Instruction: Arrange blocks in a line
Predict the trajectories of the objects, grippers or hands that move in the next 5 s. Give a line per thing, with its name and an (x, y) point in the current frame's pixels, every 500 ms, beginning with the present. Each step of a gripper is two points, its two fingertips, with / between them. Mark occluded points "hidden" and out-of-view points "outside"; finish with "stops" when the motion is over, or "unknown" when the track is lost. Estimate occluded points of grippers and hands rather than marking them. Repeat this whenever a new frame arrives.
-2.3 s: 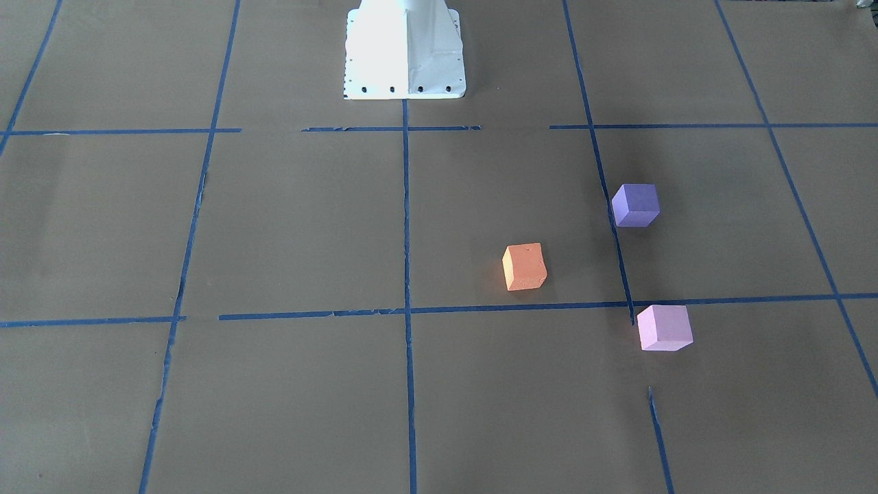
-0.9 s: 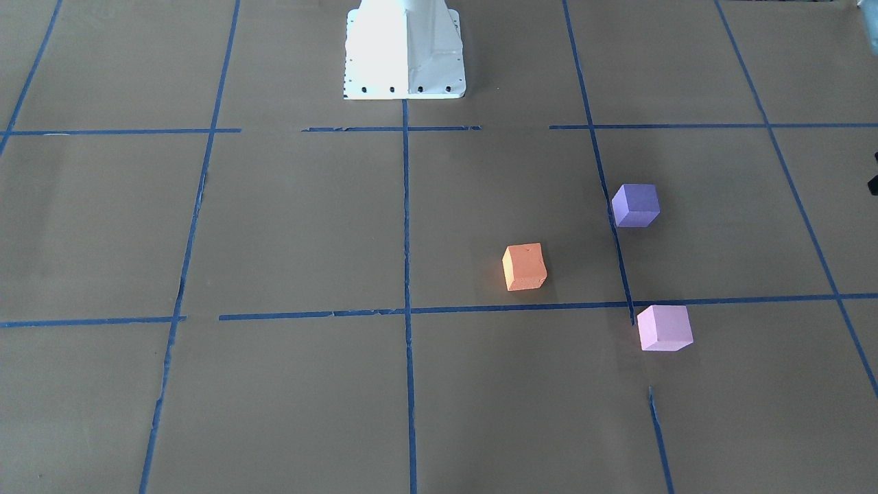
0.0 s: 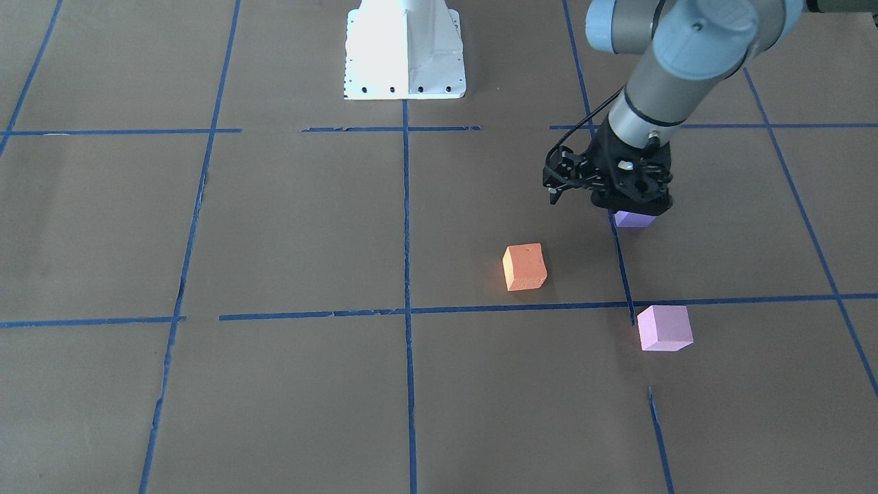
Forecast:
orange block: (524, 266) (524, 266) (524, 266) (524, 266) (524, 266) (525, 266) (528, 265) (538, 264) (574, 261) (610, 258) (639, 256)
robot's left gripper: (607, 210)/(551, 201) (557, 238)/(507, 232) (550, 256)/(500, 256) (548, 261)/(500, 264) (541, 264)/(495, 268) (543, 268)/(497, 272) (540, 271)/(505, 275) (554, 261)/(525, 263) (603, 257)/(572, 257) (645, 259)/(617, 259) (653, 262)/(627, 262)

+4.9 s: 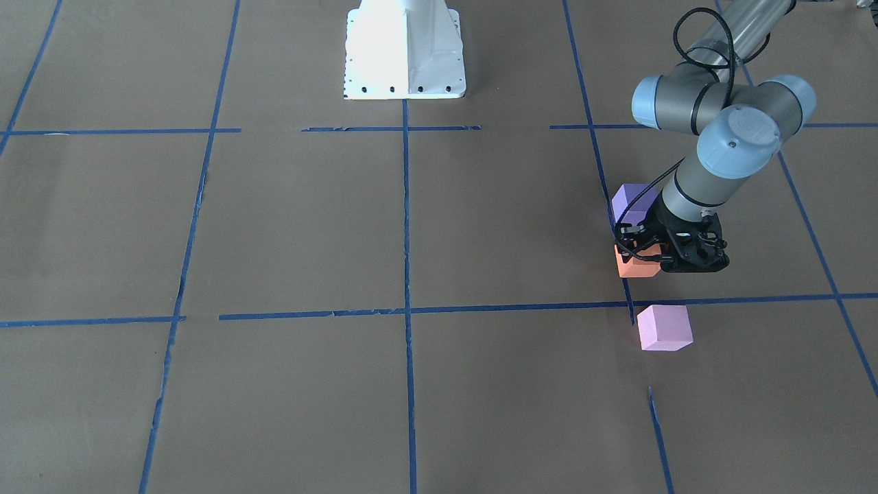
orange block: (637, 255) (646, 259) (652, 263) stops
robot's left gripper: (651, 261)/(624, 261) (662, 266)/(635, 267) (669, 269)/(642, 269) (672, 270)/(644, 270) (685, 269)/(636, 268) (709, 269)/(655, 266) (847, 263)/(779, 256) outside outside outside outside

